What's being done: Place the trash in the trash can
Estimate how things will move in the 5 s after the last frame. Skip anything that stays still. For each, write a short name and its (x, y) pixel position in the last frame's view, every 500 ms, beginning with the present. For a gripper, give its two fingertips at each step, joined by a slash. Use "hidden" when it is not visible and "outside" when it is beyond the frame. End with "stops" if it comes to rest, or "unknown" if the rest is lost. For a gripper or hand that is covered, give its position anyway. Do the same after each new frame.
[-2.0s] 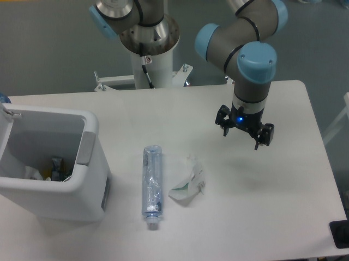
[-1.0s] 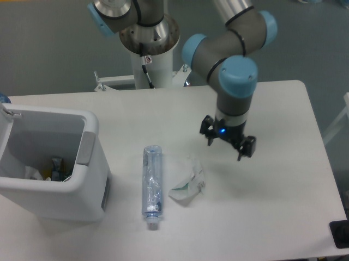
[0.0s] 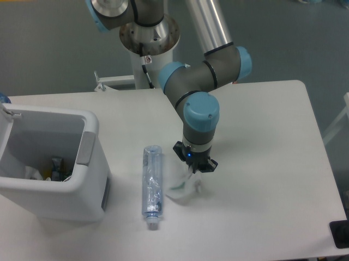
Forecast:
crumpled white plastic wrapper: (185, 184) (189, 192) (191, 199) (169, 197) (108, 174) (60, 148) (51, 158) hidden hidden hidden hidden
black two-finger gripper: (190, 171)/(194, 173) (199, 181)/(203, 183) (203, 188)/(207, 189) (184, 184)/(189, 185) (127, 160)/(131, 162) (81, 136)/(86, 138) (65, 139)/(71, 142) (70, 133)/(108, 153) (123, 174)/(162, 185) (148, 204)/(184, 208) (135, 215)/(165, 218)

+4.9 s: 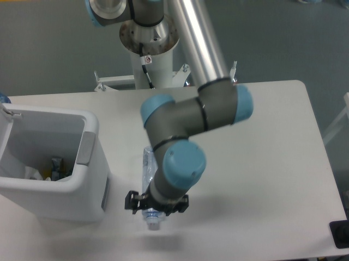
clear plastic water bottle: (152, 186) hidden hidden hidden hidden (148, 202) (163, 206) (136, 187) (88, 165) (53, 156) (49, 159)
black two-finger gripper: (134, 213)/(167, 216) (136, 222)/(158, 227) (140, 224)/(157, 229) (143, 225)/(156, 230) (145, 223)/(154, 225) (137, 228)/(156, 229) (152, 228)/(176, 228) (124, 197)/(152, 203) (73, 171)/(101, 182) (32, 163)/(59, 177) (20, 163)/(49, 180)

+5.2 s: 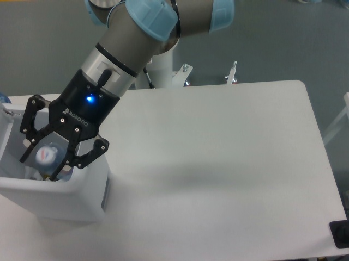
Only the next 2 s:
clear plastic water bottle: (52, 160) (56, 151) stops
black two-finger gripper: (21, 162)/(52, 180) (41, 156)/(91, 183) (99, 168)/(153, 187) (170, 172)/(219, 183) (224, 175)/(270, 181)

